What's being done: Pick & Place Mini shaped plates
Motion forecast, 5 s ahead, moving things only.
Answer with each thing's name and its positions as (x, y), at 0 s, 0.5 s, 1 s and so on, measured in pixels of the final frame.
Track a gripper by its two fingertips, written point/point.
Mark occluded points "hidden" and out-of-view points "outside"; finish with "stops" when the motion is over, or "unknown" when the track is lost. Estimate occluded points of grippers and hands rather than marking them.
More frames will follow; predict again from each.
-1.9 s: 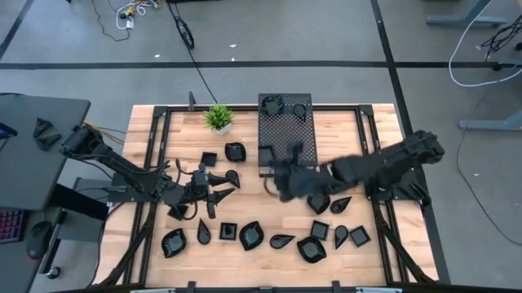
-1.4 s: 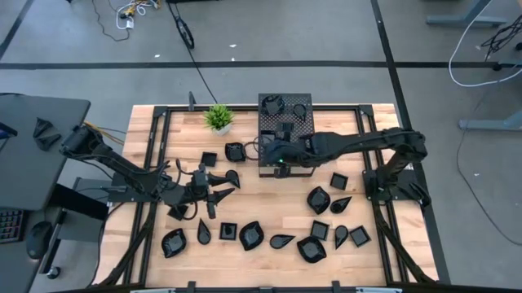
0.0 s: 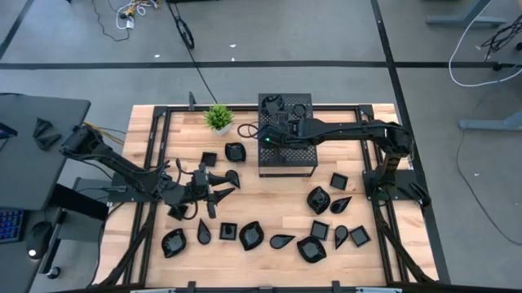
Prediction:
robot's right gripper: (270, 138)/(270, 137) (270, 137)/(270, 132) (270, 150)/(270, 143) (282, 206)/(281, 199) (307, 237)/(307, 231) (320, 235)/(321, 232) (334, 225)/(336, 216) (343, 227)/(346, 216) (332, 235)/(335, 225) (319, 234)/(321, 223) (314, 237)/(315, 226)

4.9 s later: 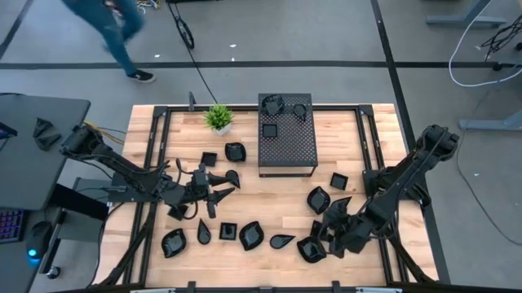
black leaf-shaped dish: (174, 243) (174, 243) (174, 243) (174, 243) (174, 243) (174, 242) (174, 242) (174, 242) (176, 242) (183, 237) (213, 208)
robot's left gripper: (232, 180)/(235, 189) (231, 186)/(233, 196) (223, 192)/(226, 203) (211, 213)/(212, 224) (179, 241)/(181, 251) (170, 256)/(173, 266) (171, 252)/(172, 263) (172, 249)/(174, 258) (173, 253)/(174, 254) (178, 247)/(178, 248) (205, 225)/(205, 226)
robot's right gripper: (318, 239)/(319, 228) (305, 228)/(307, 217) (301, 225)/(304, 214) (299, 221)/(301, 210) (296, 216)/(299, 204) (294, 211)/(297, 200) stops

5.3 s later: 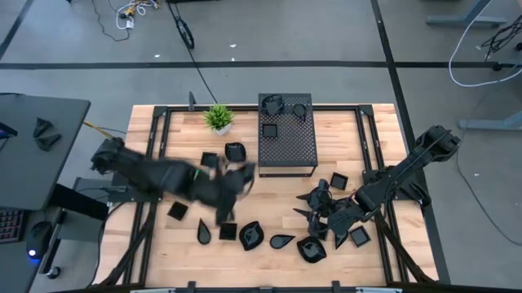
black leaf-shaped dish: (244, 174) (254, 150) (264, 125) (274, 101) stops
robot's left gripper: (241, 183)/(241, 183) (268, 113)/(268, 113) stops

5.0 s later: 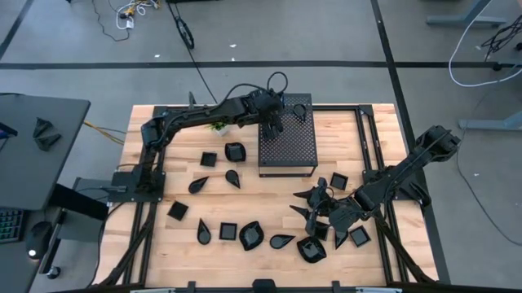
robot's left gripper: (271, 113)/(271, 114) (271, 113)/(271, 114) (271, 111)/(272, 116) (267, 113)/(268, 119) (248, 157)/(248, 157) (246, 214)/(246, 214) (247, 214)/(247, 214) (248, 214)/(248, 214) (249, 210)/(249, 210) stops
robot's right gripper: (290, 206)/(293, 195) (290, 206)/(293, 195) (290, 206)/(293, 195) (290, 206)/(293, 195) (295, 217)/(297, 205) (297, 233)/(297, 222) (302, 243)/(302, 231) (330, 247)/(328, 235) (328, 241)/(321, 232) (324, 237)/(320, 233) (321, 237)/(321, 236)

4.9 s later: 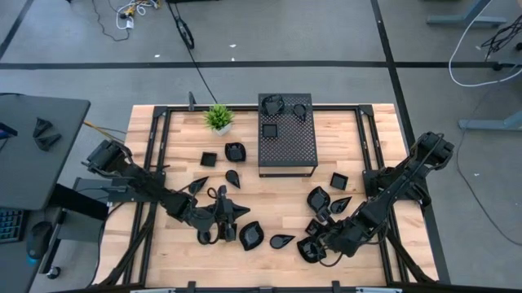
black square dish: (316, 229) (315, 229) (314, 228) (312, 227) (298, 219) (279, 190) (272, 147) (269, 127) stops
robot's right gripper: (321, 237)/(321, 236) (322, 237)/(318, 233) (321, 235)/(319, 232) (319, 234)/(318, 233) (303, 229)/(303, 228) (269, 190)/(269, 190) (263, 138)/(263, 137) (267, 135)/(267, 134) (268, 135)/(268, 134) stops

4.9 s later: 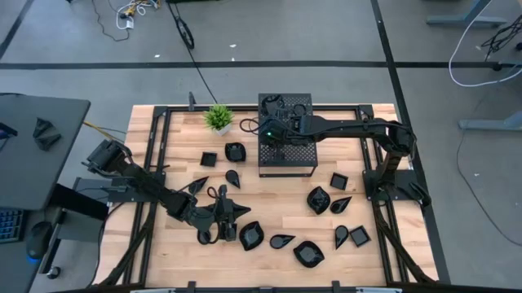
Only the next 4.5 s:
robot's right gripper: (268, 138)/(268, 131) (269, 167)/(268, 155) (293, 242)/(286, 225) (290, 251)/(287, 233) (288, 249)/(284, 230) (285, 247)/(282, 230) (284, 247)/(280, 231) (281, 250)/(277, 233) stops

